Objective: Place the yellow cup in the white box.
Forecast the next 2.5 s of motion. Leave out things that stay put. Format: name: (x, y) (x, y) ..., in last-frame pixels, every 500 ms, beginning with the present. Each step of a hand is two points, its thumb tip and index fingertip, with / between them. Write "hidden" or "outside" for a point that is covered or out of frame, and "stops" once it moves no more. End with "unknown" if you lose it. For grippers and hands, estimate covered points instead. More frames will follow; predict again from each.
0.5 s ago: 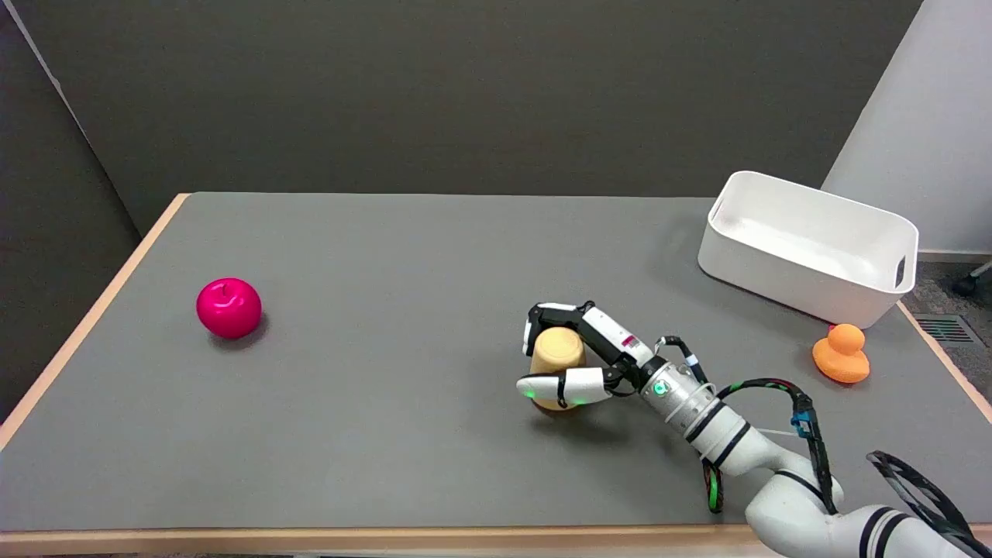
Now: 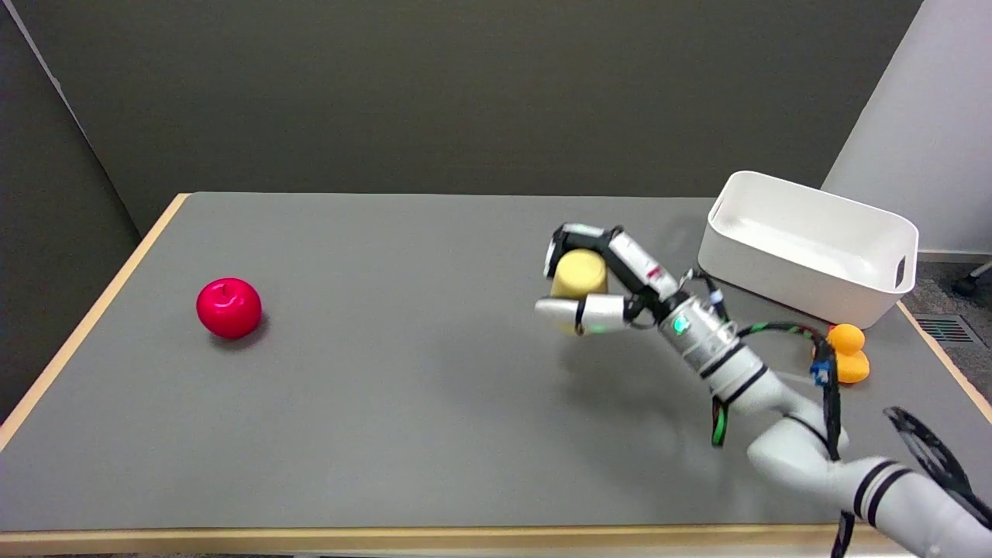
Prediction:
yellow cup: (580, 291) (646, 174) (727, 133) (791, 163) (809, 201) (783, 209)
white robot hand: (539, 305)/(547, 273) (598, 186)/(615, 153) (679, 139)/(702, 107) (744, 167)/(769, 136) (763, 205)/(786, 177) (746, 197)/(778, 129)

